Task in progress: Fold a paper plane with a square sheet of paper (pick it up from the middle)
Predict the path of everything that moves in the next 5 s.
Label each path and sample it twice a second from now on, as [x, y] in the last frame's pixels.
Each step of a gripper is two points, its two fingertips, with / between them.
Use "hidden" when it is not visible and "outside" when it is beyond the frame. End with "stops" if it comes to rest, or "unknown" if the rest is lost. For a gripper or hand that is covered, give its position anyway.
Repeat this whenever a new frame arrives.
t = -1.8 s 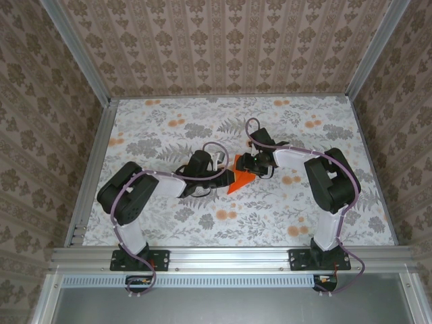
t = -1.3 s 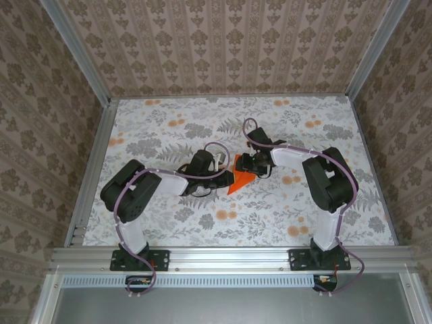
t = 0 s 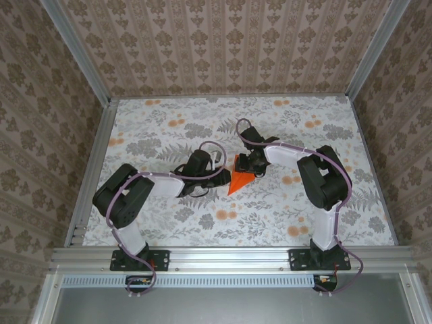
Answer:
robot's right gripper: [240, 171]/[250, 172] [240, 171]/[250, 173] [240, 171]/[250, 173] [240, 171]/[250, 173] [238, 169]/[250, 171] [237, 163]/[241, 165] [236, 176]/[237, 176] [237, 176]/[238, 177] [241, 173]/[242, 173] [240, 163]/[241, 163] [238, 170]/[239, 170]

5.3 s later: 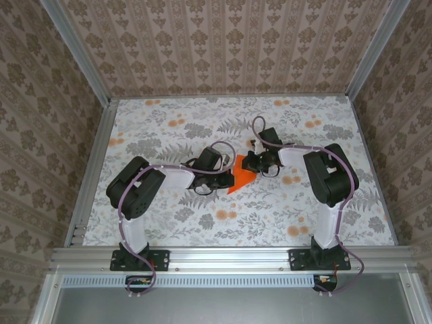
robot's left gripper: [233, 184]/[233, 184] [234, 184]/[234, 184] [234, 184]/[234, 184] [234, 184]/[234, 184] [235, 185]/[235, 185] [236, 188]/[238, 188] [234, 188]/[235, 188] [233, 189]/[234, 189] [233, 191]/[233, 191] [229, 199]/[229, 199] [232, 182]/[232, 182]
robot's right gripper: [242, 168]/[243, 168] [249, 160]/[250, 160] [257, 145]/[258, 146] [243, 166]/[244, 166] [241, 173]/[242, 173] stops

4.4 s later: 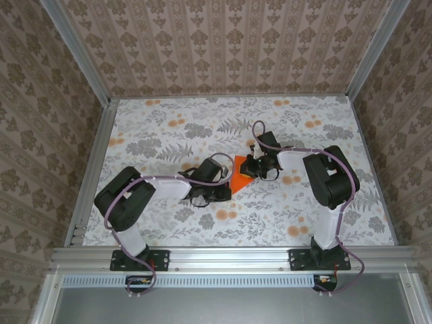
robot's left gripper: [230, 197]/[230, 197] [228, 186]/[229, 186] [238, 183]/[238, 183] [235, 187]/[235, 187] [228, 199]/[228, 199] [234, 183]/[234, 183] [232, 187]/[232, 187] stops
robot's right gripper: [241, 173]/[241, 174] [241, 173]/[241, 174] [241, 173]/[241, 174] [241, 173]/[241, 174] [241, 173]/[241, 173] [240, 172]/[241, 172] [241, 172]/[241, 173] [235, 180]/[236, 180] [238, 174]/[239, 174] [252, 157]/[253, 157] [261, 144]/[265, 147]

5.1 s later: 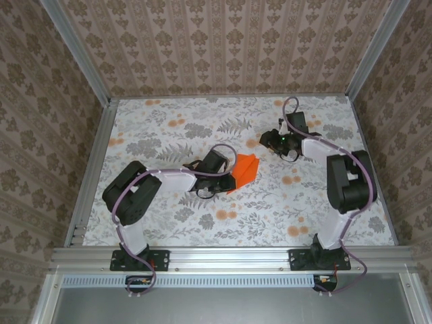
orange folded paper: [244, 170] [243, 170] [242, 170] [239, 165] [231, 152] [228, 146] [227, 146] [219, 152] [186, 161] [193, 170] [202, 169]
robot's left gripper: [231, 187]/[234, 186] [213, 177]/[225, 173] [202, 181]/[217, 174] [203, 180]/[218, 170] [210, 165]/[220, 155] [217, 155]/[220, 150] [219, 151]/[220, 150] [214, 154]/[214, 154] [186, 157]/[187, 157] [195, 168]/[198, 169] [204, 169]/[215, 170]
robot's right gripper: [260, 142]/[266, 146] [247, 160]/[256, 166] [241, 169]/[246, 173] [236, 163]/[236, 164] [229, 145]/[229, 146] [226, 141]/[226, 142] [226, 142]/[226, 144] [237, 140]/[243, 147] [261, 141]/[276, 146] [271, 146]/[288, 151] [271, 146]/[287, 152]

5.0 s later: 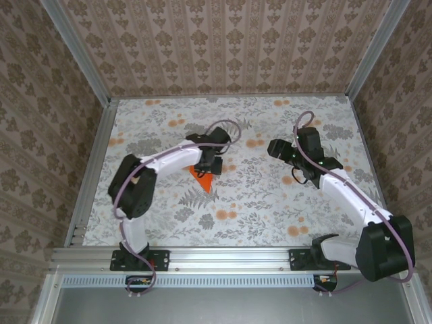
orange folded paper: [202, 169] [201, 168] [202, 169] [208, 171] [211, 171] [214, 172] [216, 172] [217, 171] stops
robot's left gripper: [204, 169]/[215, 170] [170, 174]/[187, 167] [161, 183]/[177, 172] [164, 182]/[180, 171] [169, 181]/[184, 170] [181, 181]/[196, 170] [193, 183]/[206, 174] [205, 183]/[215, 176] [211, 180]/[215, 177] [213, 175]/[213, 175] [211, 176]/[211, 176]
robot's right gripper: [271, 146]/[287, 152] [214, 169]/[224, 168] [198, 180]/[206, 179] [211, 185]/[217, 183] [216, 178]/[223, 175] [216, 179]/[221, 177] [220, 176]/[224, 175] [224, 173]/[227, 174] [223, 172]/[226, 173] [222, 171]/[230, 173] [235, 166]/[250, 163]

